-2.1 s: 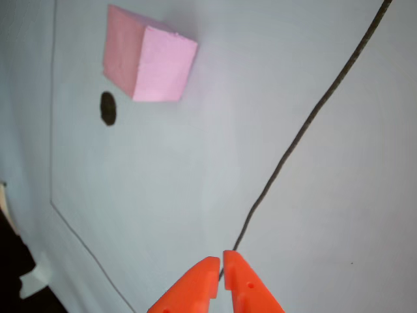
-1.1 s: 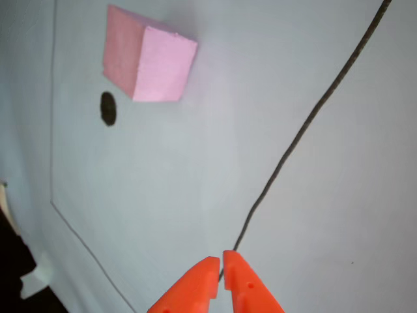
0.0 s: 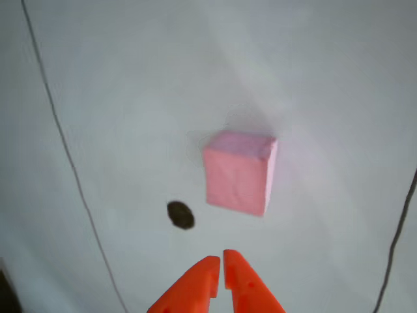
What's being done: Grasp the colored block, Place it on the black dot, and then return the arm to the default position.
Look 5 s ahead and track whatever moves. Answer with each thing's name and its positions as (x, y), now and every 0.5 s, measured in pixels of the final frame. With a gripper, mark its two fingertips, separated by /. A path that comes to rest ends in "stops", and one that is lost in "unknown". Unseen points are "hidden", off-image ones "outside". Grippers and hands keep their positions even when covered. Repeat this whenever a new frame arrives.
pink block: (240, 171) (195, 212) (186, 216) (186, 206) (153, 230) (123, 237) (116, 240) (123, 250) (159, 258) (186, 262) (189, 262)
orange gripper: (216, 257)/(228, 250) (216, 257)/(228, 251) (172, 250)/(229, 249) (53, 263)/(228, 250) (5, 284)/(228, 251) (2, 278)/(229, 252) (29, 268)/(229, 252) (60, 260)/(229, 252) (105, 253)/(229, 252) (147, 251)/(229, 252) (150, 251)/(229, 252)

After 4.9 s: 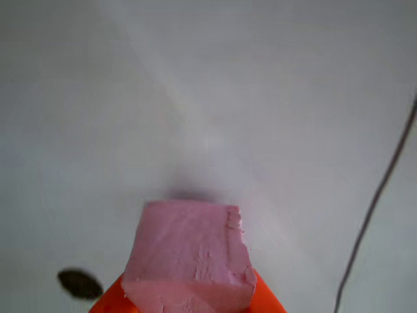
pink block: (189, 262) (189, 262) (189, 262) (189, 262) (189, 262) (189, 262) (183, 262) (159, 256) (150, 214) (207, 113) (148, 55)
orange gripper: (150, 251)/(229, 252) (150, 251)/(229, 252) (150, 251)/(229, 252) (150, 251)/(229, 252) (150, 251)/(229, 252) (150, 251)/(229, 252) (142, 251)/(229, 252) (83, 260)/(228, 252) (38, 270)/(228, 252) (146, 255)/(228, 252) (214, 257)/(227, 251)

